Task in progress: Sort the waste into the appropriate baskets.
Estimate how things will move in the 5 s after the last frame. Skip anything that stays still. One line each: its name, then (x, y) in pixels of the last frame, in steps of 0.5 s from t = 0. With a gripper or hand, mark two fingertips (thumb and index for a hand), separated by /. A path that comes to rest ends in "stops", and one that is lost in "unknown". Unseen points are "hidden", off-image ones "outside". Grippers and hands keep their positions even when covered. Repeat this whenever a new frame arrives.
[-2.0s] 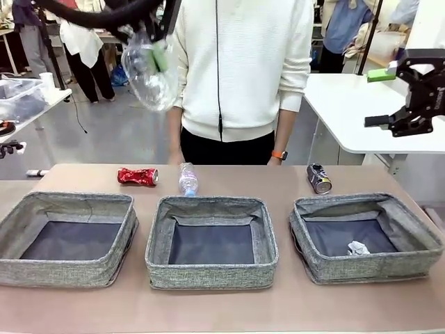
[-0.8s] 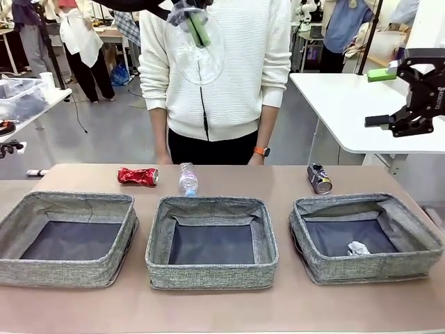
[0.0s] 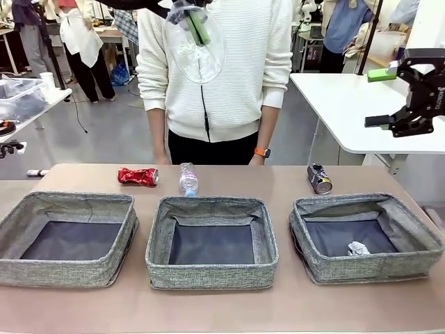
clear crushed plastic cup: (195, 43) (195, 43) (195, 43) (195, 42) (131, 104) (76, 191) (80, 220) (85, 235) (83, 232) (81, 228) (80, 226)
hand on the left: (170, 174)/(166, 183) (166, 158)/(157, 165) (137, 152)/(114, 167) (132, 150)/(107, 166) (133, 150)/(108, 167) (134, 150)/(110, 167) (132, 150)/(109, 167) (134, 152)/(113, 169) (144, 159)/(130, 173) (154, 166)/(147, 177) (160, 171)/(157, 180)
hand on the right: (249, 175)/(252, 185) (250, 175)/(253, 185) (253, 175)/(255, 184) (253, 175)/(256, 185) (253, 175)/(255, 185) (253, 175)/(256, 185) (252, 175)/(255, 184) (250, 175)/(252, 184) (243, 174)/(245, 183) (236, 173)/(239, 183) (233, 173)/(236, 182)
robot's left gripper: (208, 43)/(207, 43) (208, 43)/(207, 43) (208, 43)/(207, 43) (207, 43)/(207, 43) (149, 97)/(149, 97) (80, 197)/(80, 198) (86, 209)/(83, 211) (90, 198)/(77, 207) (94, 188)/(64, 206) (67, 132)/(68, 164) (47, 92)/(63, 138)

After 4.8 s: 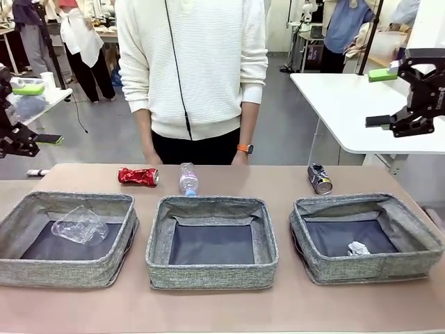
hand on the left: (161, 170)/(157, 180) (159, 171)/(156, 180) (160, 172)/(157, 181) (177, 155)/(178, 164) (188, 137)/(187, 152) (192, 133)/(188, 151) stops
hand on the right: (232, 173)/(234, 182) (235, 173)/(238, 182) (240, 173)/(243, 183) (249, 175)/(252, 185) (252, 176)/(255, 185) stops
robot's left gripper: (43, 97)/(60, 139) (48, 92)/(64, 138) (46, 92)/(62, 137) (46, 93)/(62, 138) (46, 93)/(62, 138) (46, 93)/(62, 138) (65, 93)/(76, 134) (157, 141)/(134, 152) (158, 141)/(134, 152) (190, 155)/(163, 163) (200, 162)/(173, 170)

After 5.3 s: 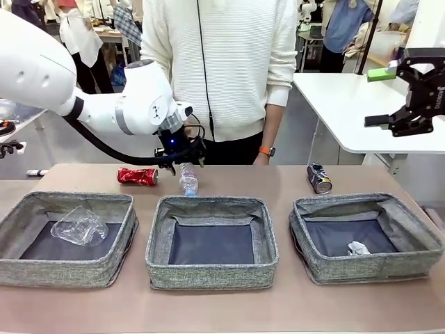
plastic bottle with blue cap: (188, 180) (188, 180) (188, 180) (188, 180) (190, 180) (211, 160) (233, 135) (213, 131) (192, 85) (190, 28) (206, 38)
hand on the left: (190, 133)/(186, 152) (190, 133)/(186, 152) (190, 133)/(186, 152) (190, 134)/(186, 152) (189, 135)/(185, 153) (180, 145)/(176, 158) (165, 162)/(162, 168) (153, 170)/(149, 180) (151, 171)/(146, 180) (154, 171)/(150, 181) (164, 172)/(160, 181)
hand on the right: (254, 175)/(257, 184) (253, 175)/(256, 184) (253, 175)/(256, 184) (253, 175)/(256, 184) (252, 175)/(254, 184) (246, 174)/(249, 184) (238, 174)/(241, 183) (229, 172)/(232, 182) (229, 172)/(232, 182) (234, 172)/(237, 182) (244, 173)/(246, 183)
robot's left gripper: (202, 166)/(176, 173) (202, 173)/(177, 178) (190, 180)/(187, 180) (189, 179)/(187, 179) (191, 178)/(185, 179) (229, 169)/(223, 170) (223, 132)/(215, 133) (223, 135)/(215, 136) (204, 94)/(194, 96) (200, 11)/(187, 12) (220, 44)/(209, 45)

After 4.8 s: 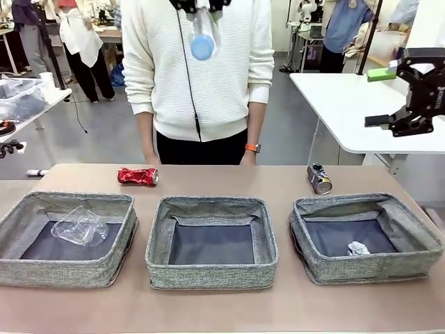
plastic bottle with blue cap: (204, 33) (209, 45) (209, 46) (209, 46) (209, 47) (209, 47) (209, 47) (156, 101) (89, 168) (65, 197) (71, 202)
hand on the left: (159, 172)/(154, 181) (172, 172)/(168, 181) (175, 172)/(170, 181) (178, 171)/(173, 180) (169, 167)/(158, 177) (156, 162)/(138, 174) (144, 157)/(117, 170) (140, 156)/(113, 171) (139, 157)/(113, 172) (139, 158)/(114, 173) (140, 159)/(116, 174)
hand on the right: (240, 173)/(243, 182) (249, 175)/(252, 184) (251, 176)/(254, 186) (253, 178)/(255, 188) stops
robot's left gripper: (215, 33)/(204, 34) (221, 47)/(210, 48) (221, 48)/(210, 49) (221, 48)/(210, 49) (221, 48)/(210, 49) (221, 48)/(210, 49) (221, 48)/(210, 49) (199, 67)/(188, 66) (97, 147)/(87, 148) (71, 199)/(61, 202) (89, 191)/(57, 202)

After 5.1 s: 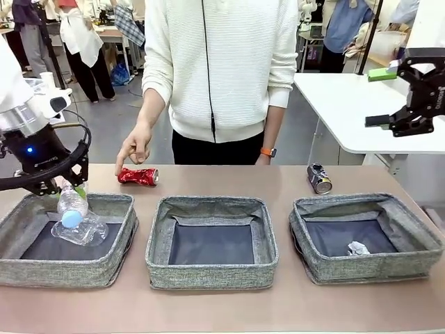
clear crushed plastic cup: (80, 227) (91, 227) (95, 228) stops
plastic bottle with blue cap: (72, 202) (59, 251) (48, 253) stops
hand on the left: (140, 159)/(117, 175) (138, 159)/(113, 175) (140, 157)/(118, 172) (170, 153)/(174, 160) (160, 170)/(156, 179) (156, 171)/(152, 180) (161, 171)/(156, 180) (156, 141)/(154, 152) (158, 141)/(140, 156) stops
hand on the right: (254, 175)/(257, 185) (254, 175)/(257, 185) (250, 175)/(252, 184) (238, 173)/(241, 183) (232, 173)/(235, 183) (234, 174)/(237, 183) (241, 174)/(244, 184) (245, 176)/(248, 186) stops
robot's left gripper: (91, 190)/(55, 202) (90, 191)/(56, 202) (96, 187)/(55, 201) (95, 112)/(76, 149) (44, 64)/(56, 118) (37, 50)/(50, 106) (38, 50)/(51, 106) (38, 50)/(51, 106) (38, 50)/(51, 106) (55, 77)/(58, 123) (95, 148)/(88, 152)

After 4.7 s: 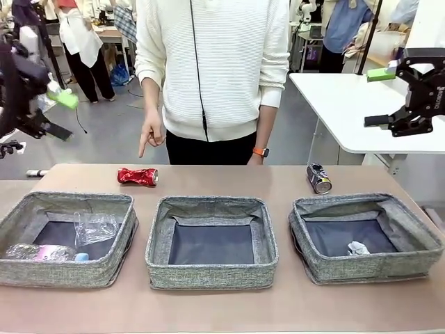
hand on the left: (159, 141)/(140, 157) (159, 142)/(141, 157) (159, 142)/(141, 158) (159, 143)/(141, 158) (159, 143)/(141, 159) (160, 143)/(143, 160) (161, 143)/(146, 160) (162, 143)/(147, 160) (162, 142)/(148, 158) stops
robot's left gripper: (77, 107)/(72, 136) (93, 157)/(91, 149) (100, 158)/(112, 133) (95, 164)/(105, 142) (107, 164)/(116, 144) (113, 170)/(124, 154) (131, 184)/(139, 169) (132, 185)/(139, 171) (136, 185)/(138, 181) stops

